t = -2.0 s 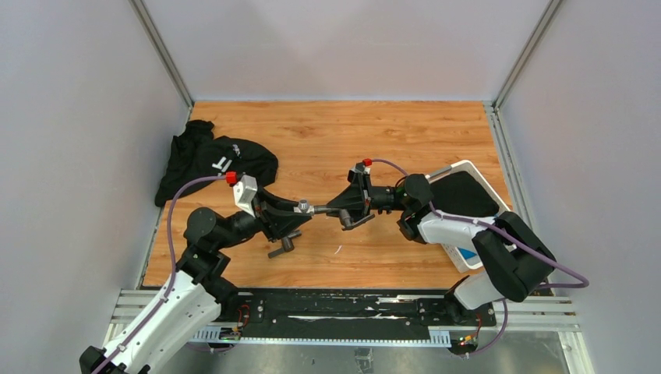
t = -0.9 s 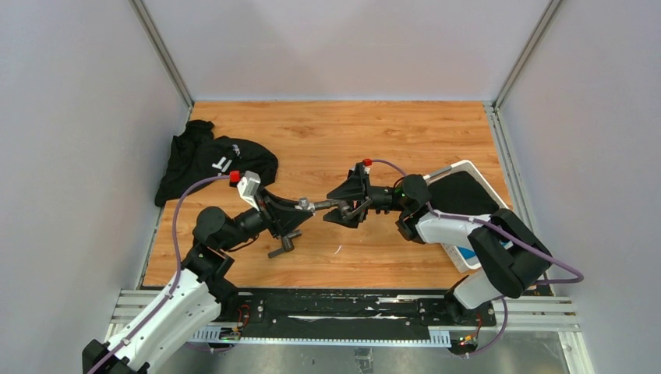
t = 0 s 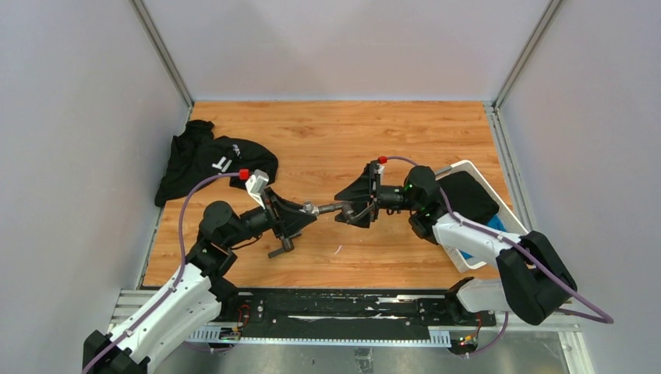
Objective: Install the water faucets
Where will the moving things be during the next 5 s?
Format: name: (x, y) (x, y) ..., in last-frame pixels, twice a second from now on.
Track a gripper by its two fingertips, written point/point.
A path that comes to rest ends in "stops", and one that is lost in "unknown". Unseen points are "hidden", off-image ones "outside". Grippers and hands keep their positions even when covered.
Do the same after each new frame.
dark metal faucet with lever handle: (345, 212) (346, 220) (334, 231) (322, 243) (320, 241) (325, 230) (324, 223) stops
silver threaded pipe fitting: (309, 210) (309, 212) (308, 216) (306, 220) (307, 216) (307, 207) (304, 202) (299, 199) stops
robot's left gripper: (313, 211)/(315, 215) (312, 213)/(315, 217) (311, 209)/(314, 212) (311, 208)/(314, 211) (309, 203)/(313, 204) (309, 196)/(314, 196) (303, 191)/(308, 189) (299, 190)/(303, 188) stops
robot's right gripper: (335, 198)/(335, 218) (341, 198)/(345, 217) (344, 206)/(349, 224) (345, 208)/(352, 223) (358, 210)/(370, 204) (344, 250)/(358, 227) (339, 244)/(357, 220) (334, 245)/(353, 221) (325, 243)/(343, 220) (316, 235)/(332, 217) (314, 224)/(321, 216)

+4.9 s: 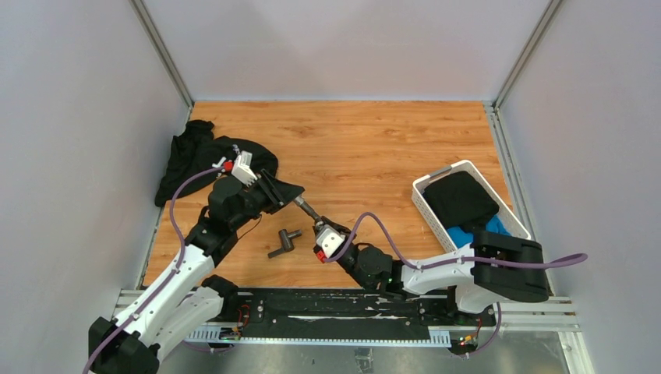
robot's right gripper: (314, 224)/(321, 216) (314, 224)/(321, 215) (314, 223)/(322, 215) (317, 221)/(324, 213) (316, 217)/(320, 214) (317, 206)/(323, 212) (348, 195)/(355, 193) (324, 210)/(328, 207) (323, 214)/(334, 205) (330, 234)/(341, 206) (323, 229)/(327, 205)

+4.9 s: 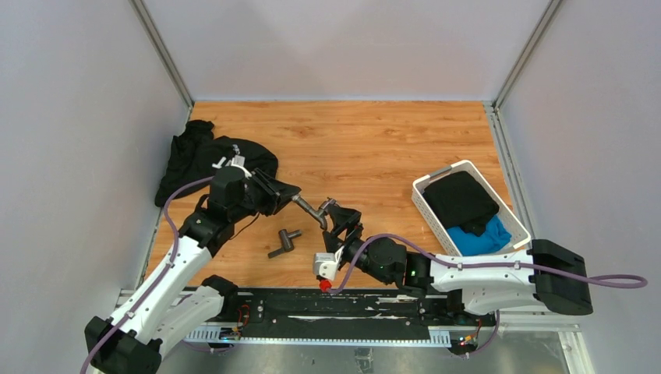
dark metal faucet with lever handle: (318, 211) (321, 211) (317, 211) (310, 213) (294, 215) (294, 211) stops
silver threaded pipe fitting: (294, 197) (295, 196) (295, 194) (291, 195) (280, 191) (276, 189) stops
robot's left gripper: (296, 194)/(299, 188) (297, 193)/(300, 188) (297, 192)/(299, 186) (293, 190)/(294, 185) (281, 182)/(282, 179) (277, 184)/(279, 180) (271, 178)/(273, 174) stops
robot's right gripper: (323, 230)/(327, 205) (315, 215)/(317, 206) (315, 213)/(317, 207) (308, 216)/(311, 211) (295, 214)/(295, 215) (315, 220)/(322, 215) (322, 246)/(336, 214) (324, 232)/(328, 210) (313, 225)/(306, 218) (304, 217)/(295, 211) (298, 213)/(295, 211)

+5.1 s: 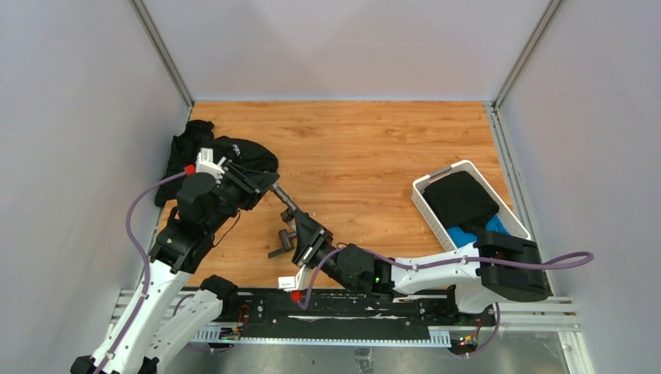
dark metal faucet with lever handle: (291, 209) (290, 211) (288, 216) (287, 220) (288, 222) (287, 222) (286, 221) (285, 221) (287, 216) (297, 204) (286, 207)
silver threaded pipe fitting: (273, 186) (274, 186) (275, 189) (274, 194) (273, 197) (272, 198) (271, 199) (272, 199) (274, 198) (276, 194) (263, 196)
robot's left gripper: (274, 179)/(277, 174) (275, 179)/(278, 175) (277, 182)/(279, 177) (275, 184)/(278, 180) (274, 190)/(277, 186) (268, 192)/(271, 187) (270, 192)/(273, 186) (272, 193)/(275, 187) (274, 189)/(277, 184) (277, 186)/(279, 181) (261, 187)/(262, 184)
robot's right gripper: (296, 213)/(294, 211) (297, 213)/(296, 209) (297, 217)/(299, 209) (296, 216)/(299, 210) (303, 208)/(306, 202) (307, 245)/(312, 217) (293, 243)/(289, 227) (279, 224)/(279, 218) (284, 218)/(289, 208) (294, 204)/(299, 199) (293, 208)/(303, 207)

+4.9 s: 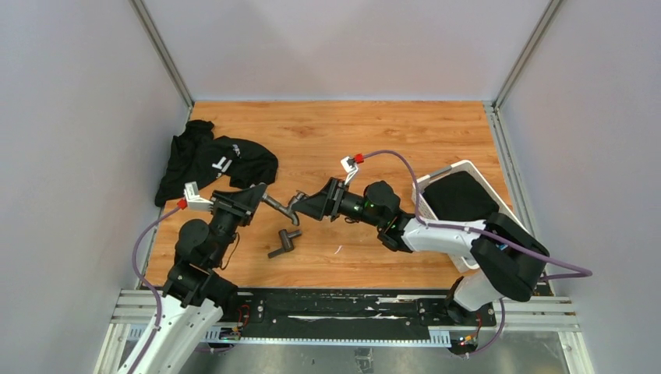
silver threaded pipe fitting: (263, 196) (259, 196) (260, 196) (263, 197) (266, 198) (267, 197) (274, 191) (279, 189) (279, 188) (276, 189) (272, 193)
robot's left gripper: (262, 187)/(263, 183) (256, 187)/(259, 183) (258, 189)/(262, 183) (263, 190)/(267, 184) (266, 193)/(269, 187) (268, 191)/(270, 185) (275, 180)/(276, 176) (280, 182)/(282, 178) (281, 180)/(282, 176) (275, 184)/(277, 179) (269, 188)/(272, 183)
robot's right gripper: (293, 205)/(302, 204) (319, 214)/(339, 202) (316, 233)/(329, 199) (287, 231)/(287, 215) (287, 212)/(289, 206) (288, 209)/(290, 205) (289, 212)/(295, 204) (293, 215)/(297, 210) (297, 207)/(299, 207) (298, 207)/(298, 211) (312, 215)/(317, 214)

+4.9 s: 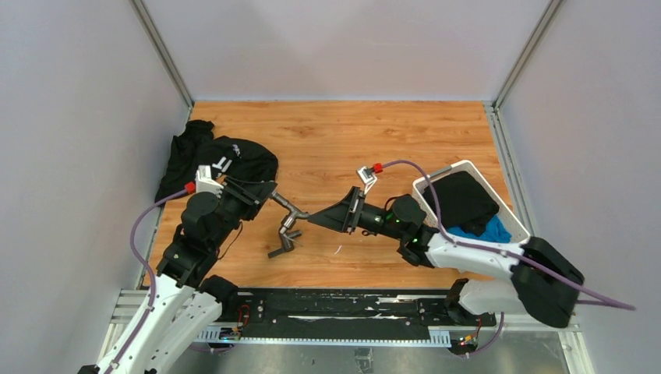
dark metal faucet with lever handle: (289, 215) (286, 216) (286, 217) (288, 216) (290, 212) (295, 201) (296, 212) (291, 208) (290, 213) (291, 213) (294, 209)
robot's right gripper: (309, 216)/(312, 216) (311, 242)/(327, 212) (314, 241)/(320, 215) (295, 232)/(301, 210) (295, 213)/(296, 209) (295, 206)/(298, 202) (316, 222)/(317, 221) (319, 231)/(336, 204) (290, 223)/(313, 195) (294, 209)/(304, 201) (301, 200)/(303, 201)

